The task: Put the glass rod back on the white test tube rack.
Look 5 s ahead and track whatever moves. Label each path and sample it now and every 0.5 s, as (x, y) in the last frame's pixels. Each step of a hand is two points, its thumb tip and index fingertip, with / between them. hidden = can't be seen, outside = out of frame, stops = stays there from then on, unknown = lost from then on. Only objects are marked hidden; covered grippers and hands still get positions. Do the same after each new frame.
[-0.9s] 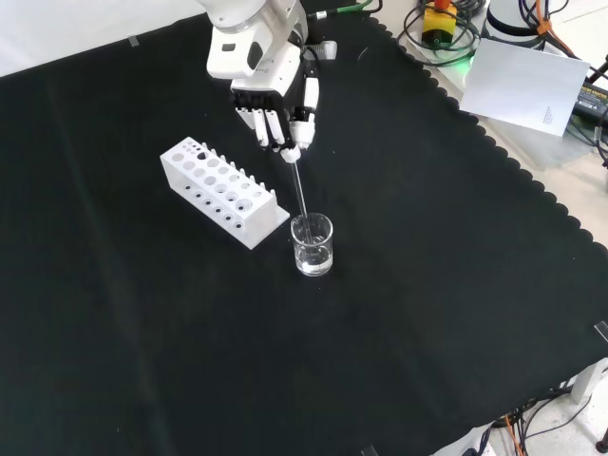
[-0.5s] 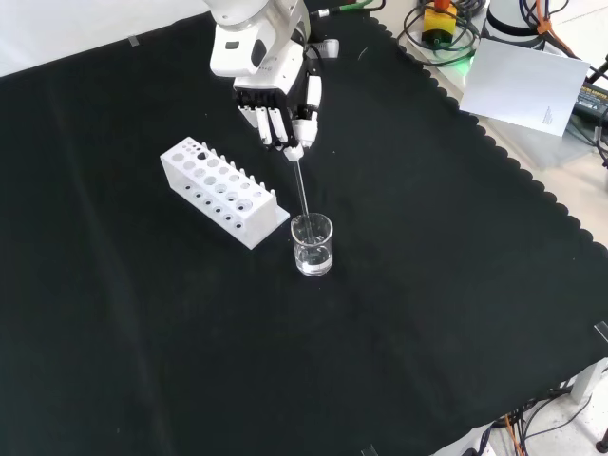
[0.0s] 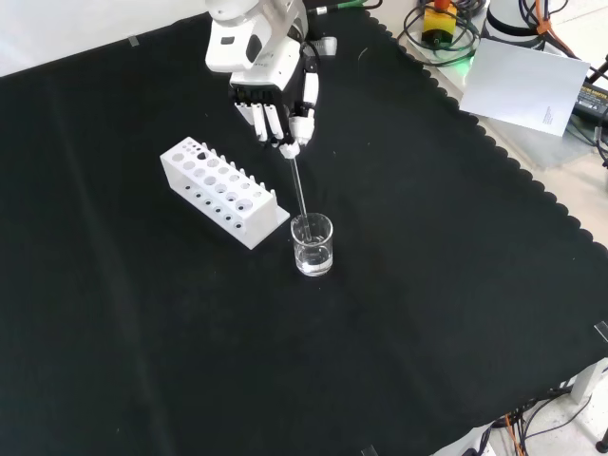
clear glass rod: (299, 188) (293, 164) (285, 145) (273, 137) (257, 133) (248, 131) (239, 132) (231, 133) (223, 131) (224, 143) (230, 157)
white five-fingered robot hand: (298, 139)/(289, 151) (295, 115)/(284, 127) (289, 96)/(276, 108) (277, 89)/(265, 100) (260, 86)/(247, 98) (249, 85)/(236, 96) (239, 88)/(226, 99) (230, 90)/(217, 100) (221, 88)/(209, 98) (220, 102)/(209, 113) (226, 119)/(215, 131)

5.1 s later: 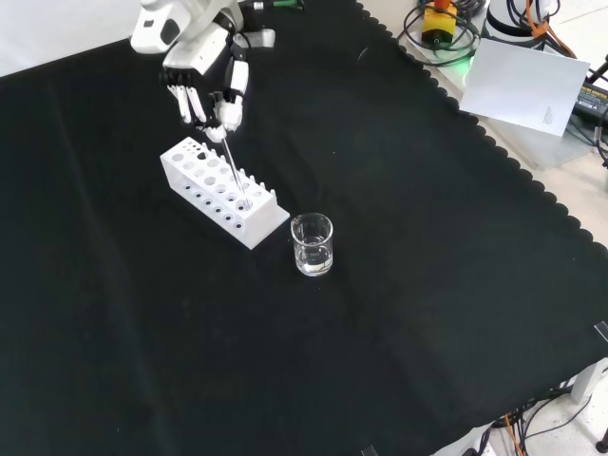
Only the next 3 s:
clear glass rod: (232, 160) (236, 163) (239, 167) (242, 170) (239, 172) (236, 175) (235, 176)
white five-fingered robot hand: (228, 123)/(217, 135) (233, 127)/(222, 139) (239, 132)/(227, 143) (243, 136)/(230, 146) (242, 135)/(228, 148) stops

